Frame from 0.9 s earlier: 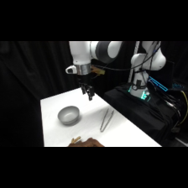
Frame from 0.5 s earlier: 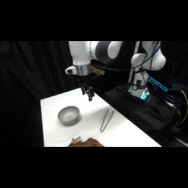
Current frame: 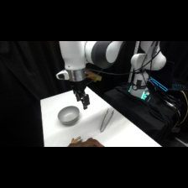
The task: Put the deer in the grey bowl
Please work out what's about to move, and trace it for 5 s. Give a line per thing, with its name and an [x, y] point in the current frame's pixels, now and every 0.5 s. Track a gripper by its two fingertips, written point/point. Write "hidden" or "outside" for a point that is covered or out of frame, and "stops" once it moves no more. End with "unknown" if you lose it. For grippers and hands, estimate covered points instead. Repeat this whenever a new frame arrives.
brown plush deer: [86, 145] [86, 145] [86, 145] [86, 145] [86, 145] [84, 144] [78, 139] [69, 129] [62, 115] [62, 111] [63, 109]
black robot gripper: [85, 109]/[78, 101] [77, 125]/[71, 116] [74, 143]/[70, 134] [73, 153]/[70, 144] [73, 154]/[71, 147] [72, 153]/[71, 148] [66, 145]/[66, 139] [58, 131]/[58, 125] [51, 113]/[51, 109] [51, 109]/[52, 105] [52, 107]/[53, 103]

